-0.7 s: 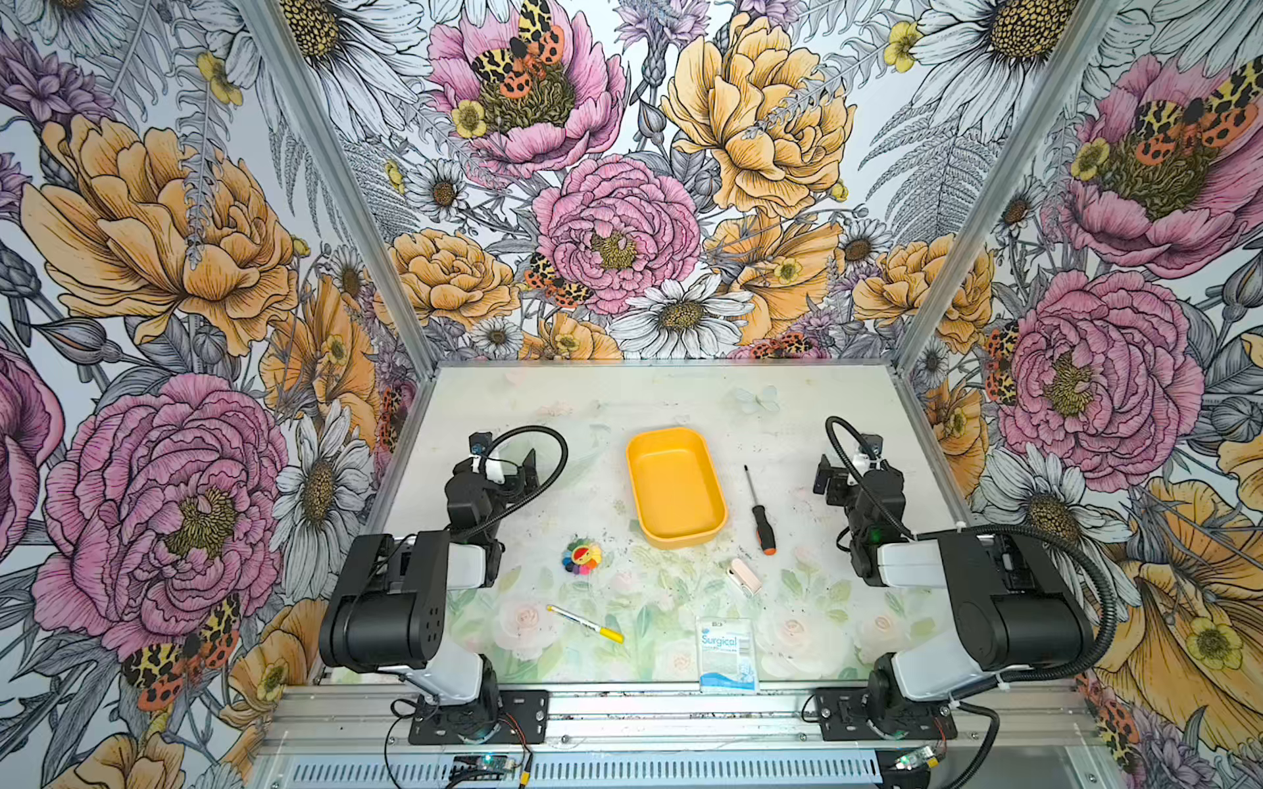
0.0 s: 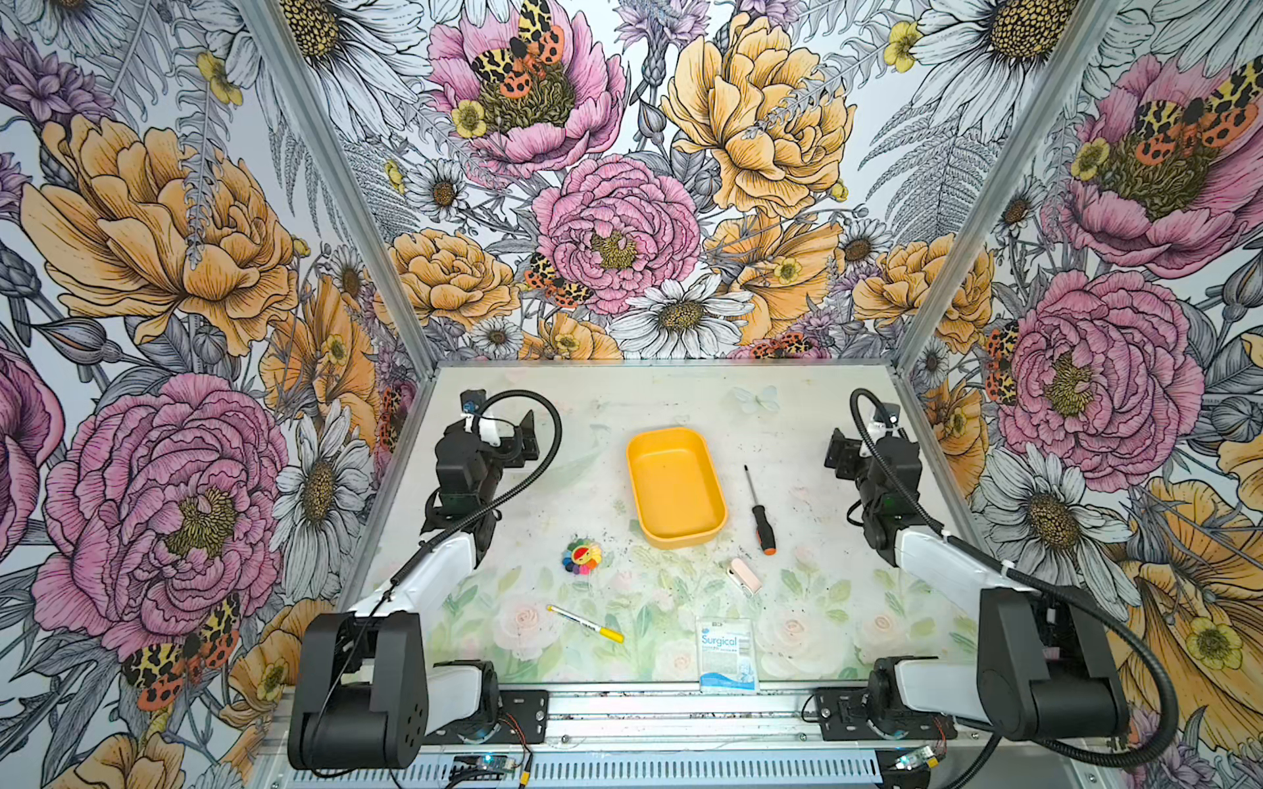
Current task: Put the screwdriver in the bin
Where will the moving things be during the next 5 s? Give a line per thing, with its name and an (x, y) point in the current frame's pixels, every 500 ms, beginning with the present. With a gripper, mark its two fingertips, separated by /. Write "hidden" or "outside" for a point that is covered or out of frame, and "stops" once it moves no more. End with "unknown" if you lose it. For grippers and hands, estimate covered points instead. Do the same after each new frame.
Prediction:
screwdriver with black and orange handle: (760, 515) (760, 515) (760, 515) (760, 515) (761, 515) (763, 489) (748, 429) (724, 422) (700, 458) (680, 489) (677, 499)
left gripper: (493, 418)/(531, 414) (543, 435)/(568, 443) (573, 450)/(591, 464) stops
right gripper: (833, 434)/(868, 434) (779, 477)/(810, 473) (744, 516)/(775, 510) (748, 532)/(772, 526) (754, 533)/(773, 529) (757, 508)/(774, 504) (740, 449)/(758, 445) (714, 441)/(734, 437) (691, 477)/(710, 473) (672, 507)/(690, 503) (669, 519)/(687, 515)

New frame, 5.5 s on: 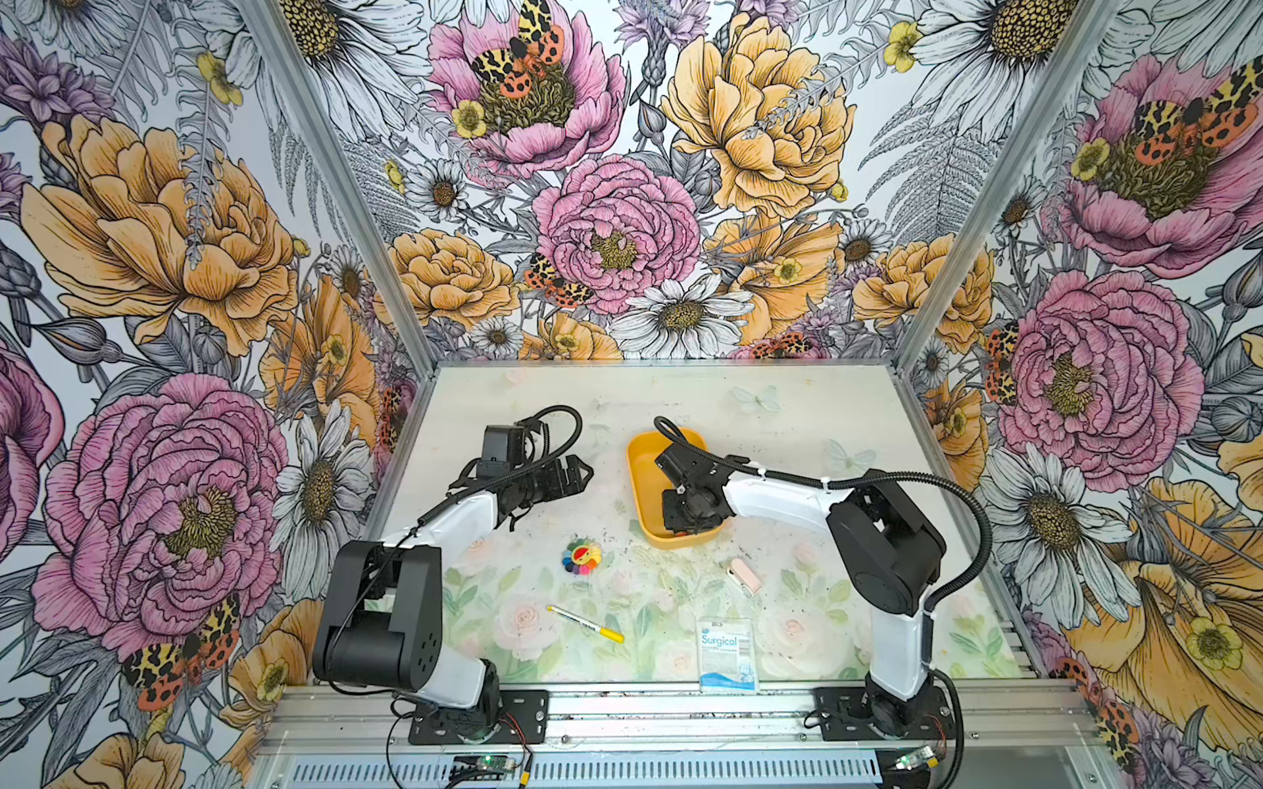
left gripper: (576, 458)/(594, 471) (576, 458)/(594, 471) (566, 447)/(586, 459) (540, 436)/(566, 442) (515, 446)/(547, 448) (490, 456)/(527, 453) stops
right gripper: (665, 521)/(691, 515) (660, 509)/(690, 505) (683, 484)/(712, 480) (732, 467)/(763, 462) (768, 472)/(801, 469) (803, 477)/(839, 477) (817, 475)/(855, 475) (819, 466)/(857, 466) stops

